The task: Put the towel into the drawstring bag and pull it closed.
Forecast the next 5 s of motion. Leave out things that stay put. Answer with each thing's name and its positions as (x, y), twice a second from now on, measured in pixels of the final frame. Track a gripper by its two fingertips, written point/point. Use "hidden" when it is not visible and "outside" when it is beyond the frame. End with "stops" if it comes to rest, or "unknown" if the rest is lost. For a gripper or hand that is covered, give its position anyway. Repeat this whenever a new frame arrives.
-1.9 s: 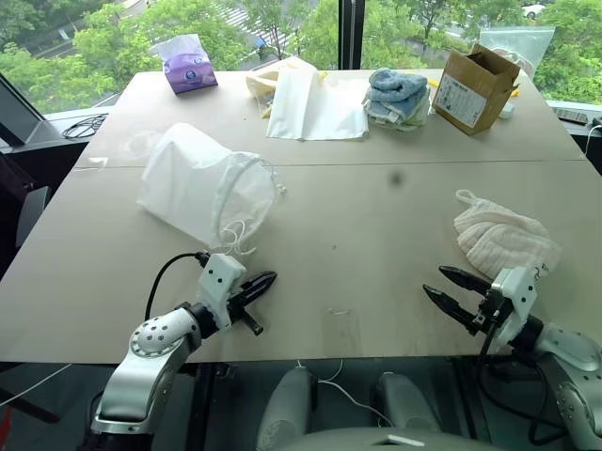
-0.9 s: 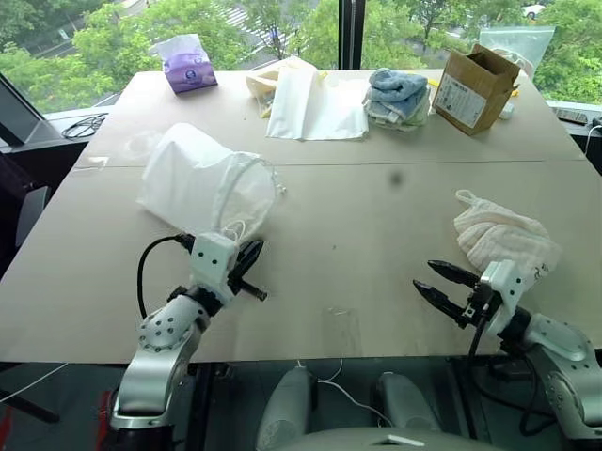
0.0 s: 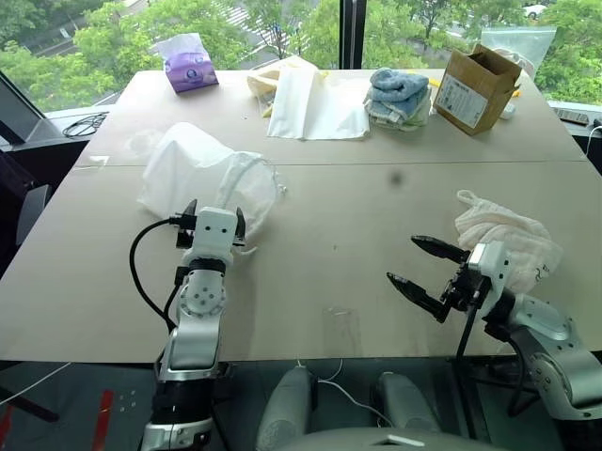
white drawstring bag: (209, 185) (221, 176) (239, 171) (258, 165) (272, 166) (288, 165) (320, 168) (326, 177) (331, 186) (352, 200) (349, 201)
cream ribbed towel: (507, 241) (508, 241) (505, 243) (501, 244) (457, 240) (405, 234) (357, 225) (343, 200) (329, 176) (345, 190) (343, 192)
left gripper: (197, 199)/(238, 208) (215, 179)/(224, 180) (229, 165)/(231, 166) (242, 153)/(245, 154) (260, 157)/(263, 158) (280, 160)/(283, 162) (320, 168)/(322, 170) (347, 182)/(349, 184) (374, 195)/(376, 198) (392, 208)/(394, 211) (388, 208)/(390, 211)
right gripper: (387, 273)/(411, 238) (427, 253)/(461, 225) (462, 249)/(494, 225) (495, 248)/(523, 228) (452, 243)/(472, 228) (400, 234)/(409, 227) (355, 224)/(359, 222) (350, 200)/(353, 198) (344, 177)/(347, 174) (358, 190)/(363, 185) (355, 196)/(366, 183)

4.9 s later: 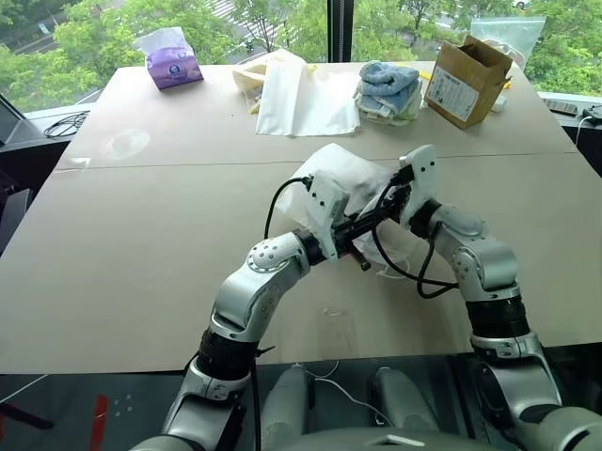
white drawstring bag: (350, 201) (347, 202) (346, 202) (332, 195) (331, 195) (334, 198) stops
cream ribbed towel: (343, 192) (342, 192) (341, 193) (334, 196) stops
left gripper: (389, 208)/(391, 210) (384, 208)/(386, 211) (384, 209)/(385, 211) (334, 179)/(337, 182) (334, 180)/(337, 183) (349, 193)/(352, 195) (344, 187)/(347, 190) (338, 183)/(341, 186) (334, 183)/(337, 186) (333, 207)/(340, 216) (332, 244)/(347, 264)
right gripper: (355, 195)/(365, 182) (355, 199)/(370, 185) (355, 200)/(370, 185) (333, 215)/(356, 203) (323, 216)/(344, 204) (330, 236)/(353, 215) (392, 244)/(414, 226) (404, 244)/(423, 223) (398, 227)/(407, 215) (402, 213)/(406, 210) (405, 207)/(410, 204)

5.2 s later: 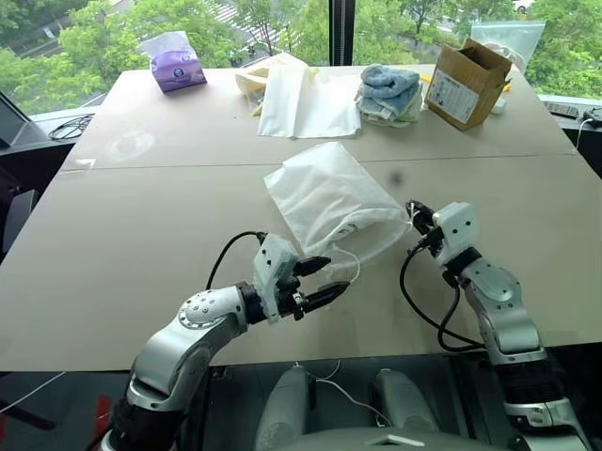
white drawstring bag: (334, 201) (332, 200) (333, 200) (333, 201) (333, 200) (333, 200) (336, 199) (339, 199) (340, 201) (335, 186) (340, 174)
cream ribbed towel: (334, 201) (332, 200) (333, 200) (333, 201) (333, 200) (333, 200) (335, 199) (337, 199) (337, 200) (335, 188) (341, 177)
left gripper: (331, 259)/(350, 283) (348, 259)/(366, 280) (354, 262)/(367, 277) (357, 261)/(361, 265) (358, 259)/(371, 269) (361, 260)/(379, 273) (374, 253)/(391, 262) (384, 255)/(401, 265) (404, 266)/(406, 272) (358, 197)/(361, 200) (296, 174)/(299, 176)
right gripper: (406, 204)/(411, 201) (404, 205)/(409, 201) (405, 206)/(409, 202) (406, 206)/(411, 202) (406, 206)/(411, 203) (407, 209)/(412, 206) (408, 210)/(413, 206) (411, 209)/(416, 205) (417, 209)/(421, 206) (424, 209)/(429, 206) (460, 194)/(465, 191)

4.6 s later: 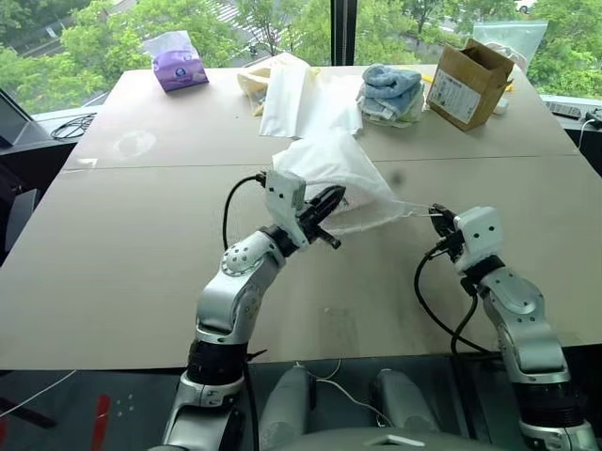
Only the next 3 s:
white drawstring bag: (332, 181) (341, 172) (351, 163) (359, 158) (358, 166) (354, 172) (351, 178)
cream ribbed towel: (334, 184) (343, 175) (351, 167) (359, 163) (359, 169) (355, 175) (352, 179)
left gripper: (342, 186)/(346, 189) (284, 171)/(288, 173) (226, 156)/(229, 158) (184, 141)/(186, 142) (186, 149)/(188, 150) (205, 173)/(213, 181) (266, 214)/(295, 251)
right gripper: (429, 208)/(434, 204) (468, 190)/(473, 187) (508, 173)/(512, 171) (545, 162)/(549, 160) (549, 176)/(552, 174) (518, 188)/(526, 183) (437, 251)/(461, 233)

